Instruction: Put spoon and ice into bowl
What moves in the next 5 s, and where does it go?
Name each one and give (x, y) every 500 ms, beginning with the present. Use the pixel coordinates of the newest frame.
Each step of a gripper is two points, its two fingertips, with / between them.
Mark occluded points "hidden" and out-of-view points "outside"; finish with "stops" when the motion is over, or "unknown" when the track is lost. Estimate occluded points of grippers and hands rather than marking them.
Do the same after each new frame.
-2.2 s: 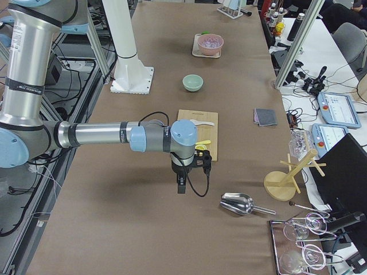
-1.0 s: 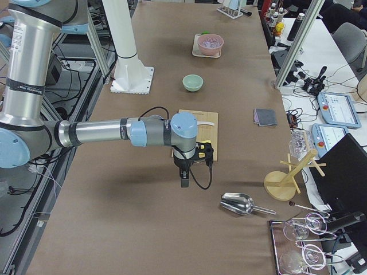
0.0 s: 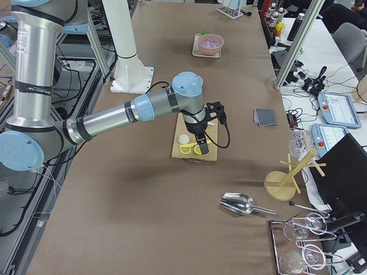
clear ice cube: (213, 45) (213, 45) (213, 45) (213, 45) (213, 45) (213, 45) (213, 45) (213, 45) (213, 45) (213, 45) (210, 52)
robot's left gripper: outside outside (219, 1)/(216, 5) (218, 20)/(216, 23) (216, 35)/(214, 39) (215, 40)/(213, 45) (215, 42)/(213, 47) (214, 44)/(213, 48) (214, 46)/(214, 48) (214, 45)/(214, 46) (215, 43)/(214, 44)
robot's right gripper: (198, 135)/(204, 152) (200, 138)/(206, 154) (202, 134)/(207, 152) (204, 126)/(206, 143) (203, 122)/(205, 139) stops

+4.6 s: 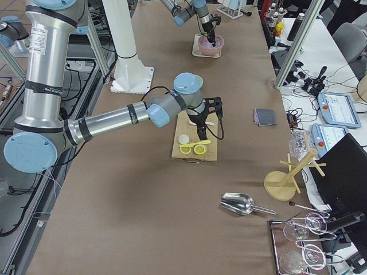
clear ice cube: (213, 45) (209, 53) (205, 61) (201, 68) (197, 75) hidden hidden hidden hidden hidden hidden
robot's left gripper: (214, 45)/(214, 46) (215, 43)/(215, 45) (208, 58)/(207, 58) (200, 71)/(200, 72) (196, 77)/(196, 78) (195, 78)/(195, 79) (196, 72)/(195, 74) (206, 55)/(205, 57) (219, 26)/(217, 30) (222, 2)/(219, 6) outside
robot's right gripper: (203, 122)/(205, 138) (203, 122)/(205, 138) (203, 122)/(205, 138) (203, 121)/(205, 138) (204, 121)/(205, 138) (204, 121)/(205, 138) (204, 121)/(205, 137) (203, 121)/(205, 137) (207, 114)/(208, 129) (209, 112)/(210, 125) (209, 113)/(210, 124)

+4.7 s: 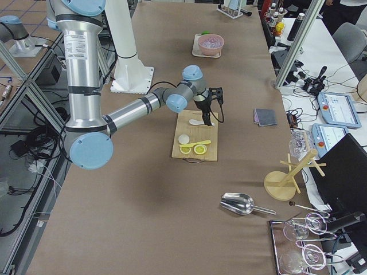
white spoon: (201, 123) (201, 123) (201, 123) (200, 122) (199, 120) (199, 106) (198, 93) (197, 87) stops
robot's right gripper: (210, 112)/(210, 124) (209, 115)/(209, 126) (208, 118)/(209, 128) (208, 122)/(208, 126) (207, 120)/(207, 123) (209, 111)/(208, 113) (206, 95)/(205, 97) (200, 84)/(198, 86) (200, 84)/(199, 85) (202, 82)/(199, 85) (206, 76)/(199, 84)

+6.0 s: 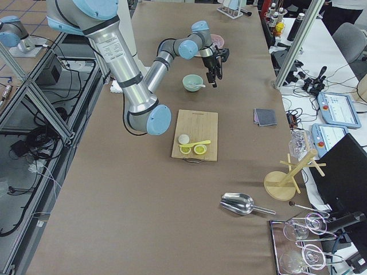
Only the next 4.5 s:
robot's right gripper: (219, 79)/(216, 88) (222, 98)/(223, 108) (216, 136)/(220, 151) (207, 171)/(212, 190) (197, 170)/(198, 190) (191, 165)/(190, 186) (191, 162)/(192, 182) (191, 160)/(192, 179) stops

